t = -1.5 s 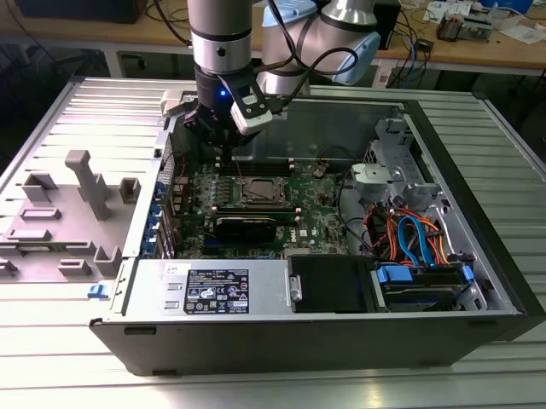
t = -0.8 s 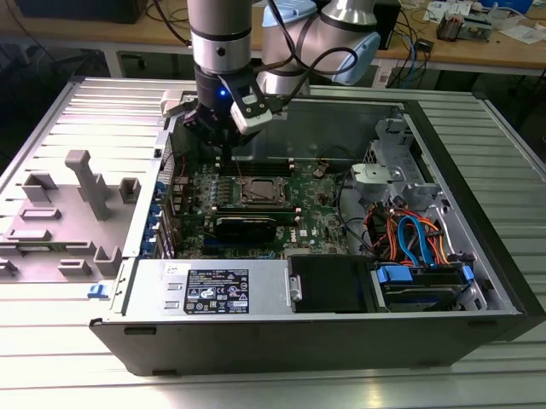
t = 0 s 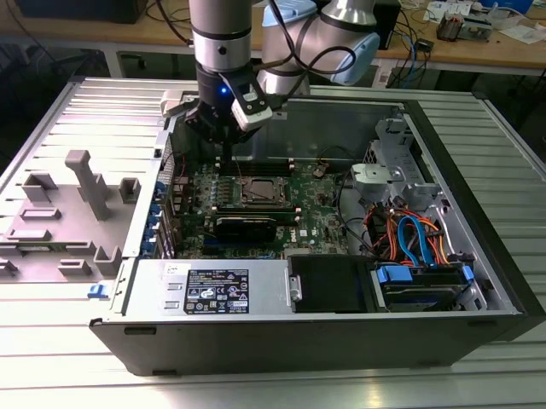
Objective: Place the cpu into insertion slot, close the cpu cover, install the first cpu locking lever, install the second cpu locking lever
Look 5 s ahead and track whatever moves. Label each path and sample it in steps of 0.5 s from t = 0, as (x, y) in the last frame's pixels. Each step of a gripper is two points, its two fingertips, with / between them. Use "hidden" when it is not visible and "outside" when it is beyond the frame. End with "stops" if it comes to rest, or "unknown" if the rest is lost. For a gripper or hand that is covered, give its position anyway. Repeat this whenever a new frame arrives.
metal cpu locking lever: (238, 166) (238, 166) (239, 166) (239, 165) (240, 165) (241, 164) (241, 164) (242, 164) (243, 164) (249, 166) (257, 169)
gripper: (228, 158)/(228, 158) (228, 157)/(228, 157) (230, 156)/(229, 156) (232, 156)/(232, 156) (236, 156)/(235, 156) (235, 156)/(235, 156) (236, 156)/(235, 156) (238, 156)/(238, 156) stops

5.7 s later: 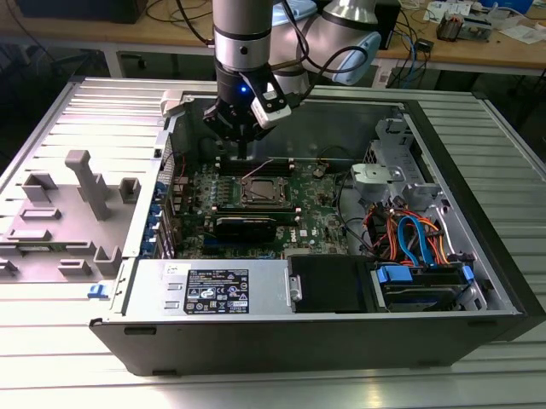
gripper: (242, 156)/(242, 156) (243, 156)/(243, 156) (243, 156)/(243, 156) (244, 157)/(244, 157) (248, 162)/(247, 162) (252, 162)/(251, 162) (253, 162)/(253, 162) (256, 163)/(255, 163) (258, 163)/(257, 163) stops

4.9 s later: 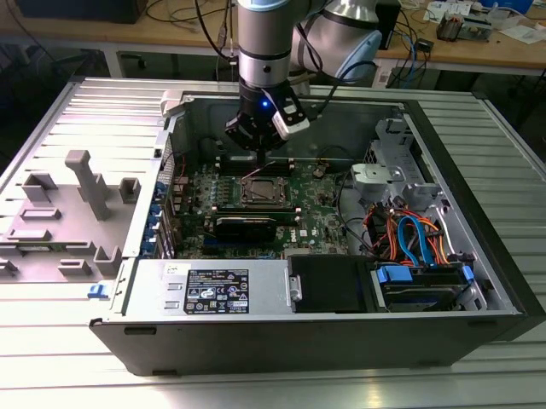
gripper: (261, 164)/(260, 164) (261, 164)/(260, 164) (261, 164)/(260, 164) (261, 164)/(260, 164) (264, 165)/(264, 165) (266, 166)/(265, 166) (268, 168)/(268, 168) stops

